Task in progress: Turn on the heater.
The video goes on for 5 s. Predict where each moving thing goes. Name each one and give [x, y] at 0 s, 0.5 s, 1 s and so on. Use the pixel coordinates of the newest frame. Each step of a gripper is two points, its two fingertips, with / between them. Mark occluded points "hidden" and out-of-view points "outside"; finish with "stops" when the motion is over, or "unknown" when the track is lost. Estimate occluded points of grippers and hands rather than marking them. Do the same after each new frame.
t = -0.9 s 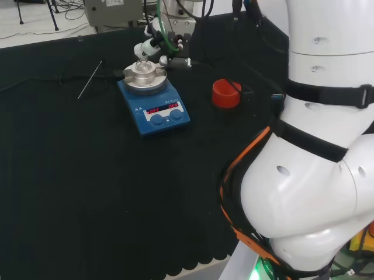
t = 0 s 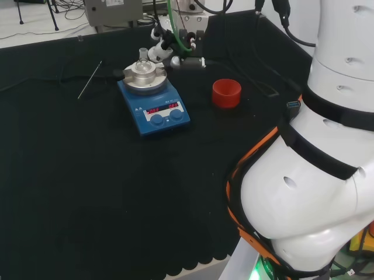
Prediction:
robot gripper: [155, 60]/[155, 40] [163, 79]/[158, 63] [166, 94]/[159, 79] [167, 105]/[159, 91] [167, 116]/[158, 103] [167, 122]/[158, 111] [166, 128]/[157, 118] [164, 128]/[154, 117] [164, 128]/[154, 118] stops

